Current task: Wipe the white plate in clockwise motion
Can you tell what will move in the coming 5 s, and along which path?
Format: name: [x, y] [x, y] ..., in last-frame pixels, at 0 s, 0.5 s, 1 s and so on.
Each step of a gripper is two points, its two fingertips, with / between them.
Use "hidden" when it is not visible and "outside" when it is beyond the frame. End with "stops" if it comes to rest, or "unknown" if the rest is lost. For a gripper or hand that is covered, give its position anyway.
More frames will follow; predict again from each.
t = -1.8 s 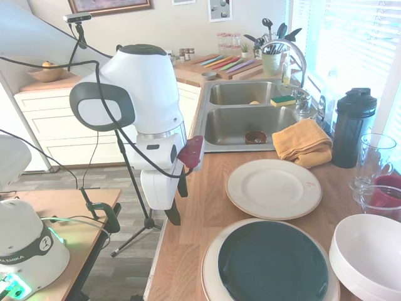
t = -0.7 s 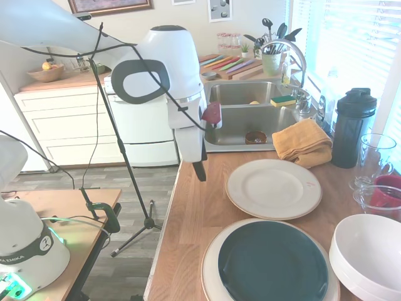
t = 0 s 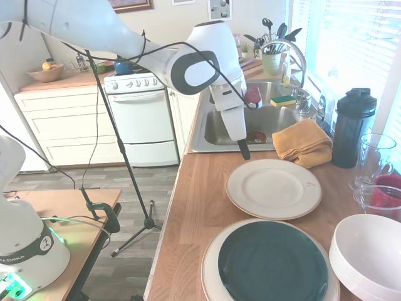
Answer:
orange towel: [303, 144] [303, 144] [303, 144] [303, 144] [303, 144] [303, 144] [304, 143] [302, 132] [297, 113] [286, 111] [266, 136]
robot gripper: [247, 159]/[242, 141] [252, 140]/[248, 125] [264, 142]/[259, 127] [283, 144]/[277, 130] [297, 151]/[289, 135] [298, 155]/[291, 139] [294, 155]/[291, 145] [291, 143]/[289, 137] [286, 122]/[284, 117] [273, 118]/[271, 112] [251, 140]/[250, 134]

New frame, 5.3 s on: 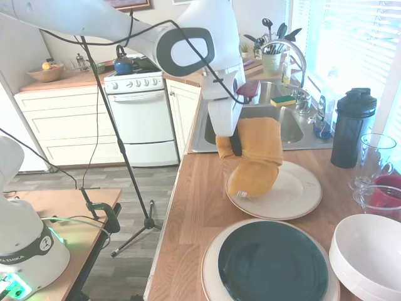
orange towel: [253, 155] [259, 165] [268, 171] [286, 180] [285, 188] [260, 185] [248, 170] [255, 161] [283, 166] [299, 179] [286, 187]
robot gripper: [238, 156]/[237, 149] [245, 170]/[245, 164] [256, 181]/[255, 175] [272, 191]/[271, 185] [269, 198]/[269, 192] [245, 193]/[245, 187] [234, 177]/[235, 172] [242, 168]/[242, 163] [269, 174]/[268, 169] [284, 187]/[283, 182] [269, 195]/[269, 189]

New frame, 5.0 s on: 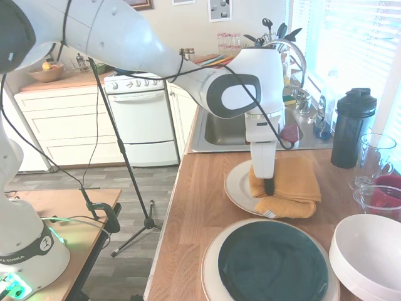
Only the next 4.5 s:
orange towel: [286, 187] [256, 178] [245, 163] [218, 145] [182, 140] [182, 162] [195, 168] [200, 170] stops
robot gripper: [269, 195]/[269, 189] [242, 185]/[242, 179] [231, 168]/[231, 162] [204, 148]/[205, 142] [168, 143]/[170, 137] [168, 165]/[170, 159] [184, 174]/[185, 168] [190, 182]/[191, 176] [192, 184]/[194, 173] [193, 184]/[196, 166]

